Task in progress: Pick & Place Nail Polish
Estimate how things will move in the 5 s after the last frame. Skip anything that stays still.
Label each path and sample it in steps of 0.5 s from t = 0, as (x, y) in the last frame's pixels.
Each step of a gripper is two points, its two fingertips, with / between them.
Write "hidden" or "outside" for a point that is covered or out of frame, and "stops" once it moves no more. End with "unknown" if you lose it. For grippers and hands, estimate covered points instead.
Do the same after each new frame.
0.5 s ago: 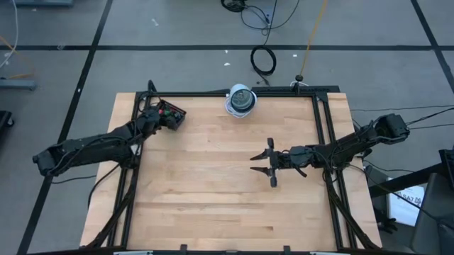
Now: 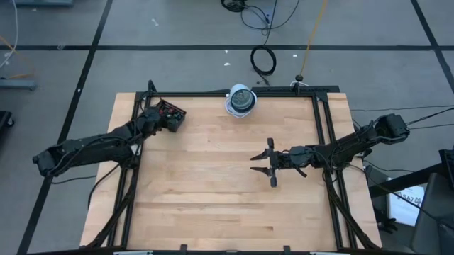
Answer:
robot's left gripper: (168, 114)/(173, 115) (190, 137)/(190, 143) (184, 146)/(183, 152) (178, 152)/(177, 159) (177, 154)/(176, 161) (178, 154)/(177, 161) stops
robot's right gripper: (250, 167)/(249, 160) (253, 165)/(252, 157) (255, 163)/(255, 156) (268, 156)/(268, 149) (282, 153)/(281, 145) (289, 157)/(288, 149) (291, 167)/(289, 160) (289, 168)/(287, 161) stops

